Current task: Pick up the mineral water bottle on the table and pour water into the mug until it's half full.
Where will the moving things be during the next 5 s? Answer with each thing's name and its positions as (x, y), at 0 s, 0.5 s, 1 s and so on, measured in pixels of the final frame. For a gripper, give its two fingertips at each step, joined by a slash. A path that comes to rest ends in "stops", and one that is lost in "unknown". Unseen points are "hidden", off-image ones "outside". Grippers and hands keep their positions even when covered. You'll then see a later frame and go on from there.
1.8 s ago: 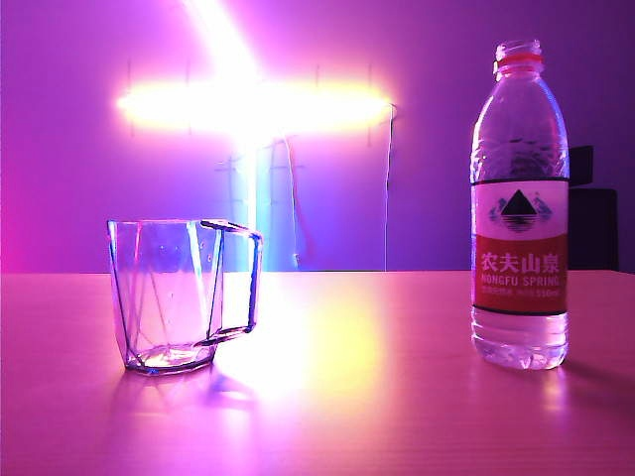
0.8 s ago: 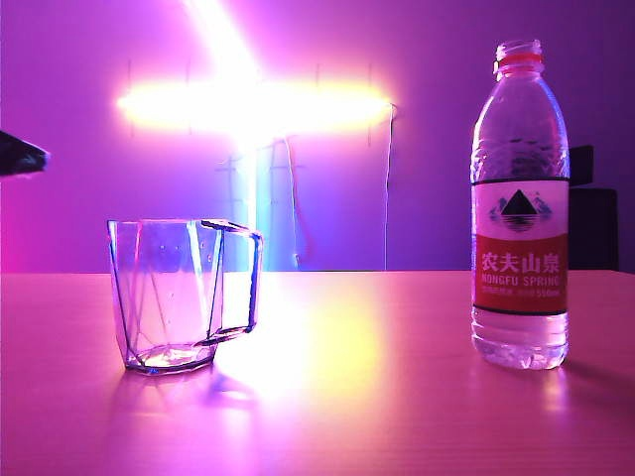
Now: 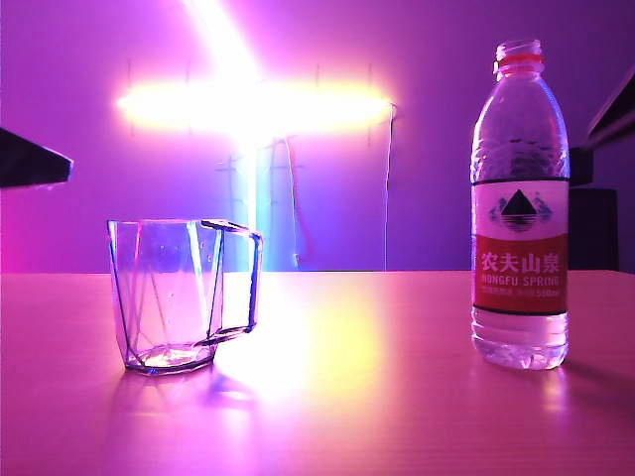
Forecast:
clear water bottle with red label: (520, 208) (520, 208) (520, 208) (519, 208) (518, 208) (473, 159) (363, 161) (318, 172) (318, 184) (320, 195) (316, 193)
robot's left gripper: (61, 171)/(61, 171) (61, 171)/(61, 171) (61, 171)/(61, 171) (61, 171)/(61, 171) (58, 155)/(58, 155) (31, 166)/(31, 166) (15, 165)/(15, 165) stops
robot's right gripper: (588, 145)/outside (506, 211)/(586, 218) (467, 245)/(545, 248) (451, 251)/(527, 254) (469, 250)/(510, 252) (434, 188)/(470, 187) (332, 217)/(357, 198) (321, 235)/(338, 205) (340, 247)/(350, 210) (339, 244)/(345, 205) (339, 241)/(342, 201)

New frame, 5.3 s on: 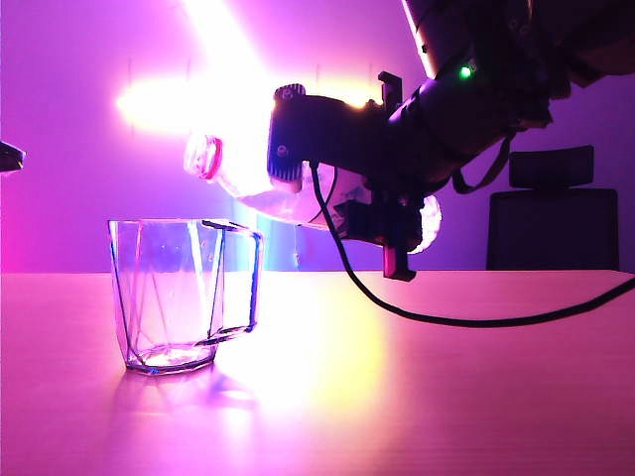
clear water bottle with red label: (316, 190) (309, 191) (311, 187) (323, 190) (325, 186) (328, 182) (328, 179) (323, 178) (317, 174) (318, 152) (335, 117)
robot's right gripper: (339, 234)/(340, 193) (329, 218)/(331, 179) (333, 224)/(331, 184) (350, 221)/(345, 185) (352, 217)/(346, 181) (355, 208)/(350, 172) (355, 206)/(350, 171) (355, 207)/(350, 171) (343, 209)/(341, 173) (333, 195)/(341, 161) (324, 161)/(350, 144)

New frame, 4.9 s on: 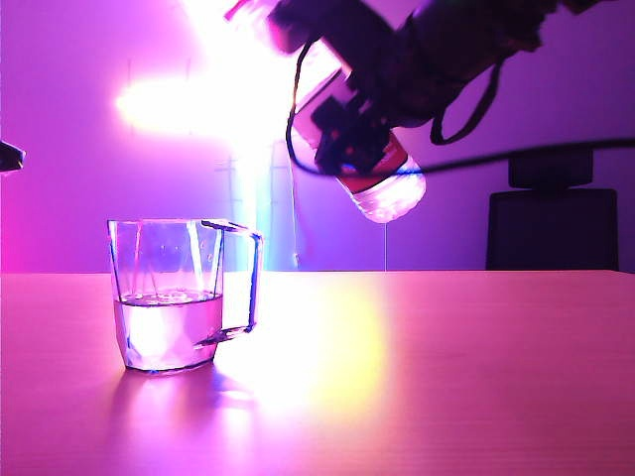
clear water bottle with red label: (319, 109) (376, 140) (439, 187) (452, 208) (451, 209) (464, 208) stops
robot's left gripper: (14, 161)/(14, 161) (14, 161)/(14, 161) (14, 161)/(14, 161) (14, 161)/(14, 161) (14, 161)/(14, 161) (14, 161)/(14, 161) (14, 161)/(14, 161) outside outside stops
robot's right gripper: (323, 159)/(346, 137) (354, 189)/(385, 185) (422, 232)/(456, 235) (412, 249)/(446, 251) (408, 250)/(441, 254) (419, 279)/(482, 283) (442, 253)/(515, 264) (465, 83)/(543, 119) outside/(627, 5) outside outside

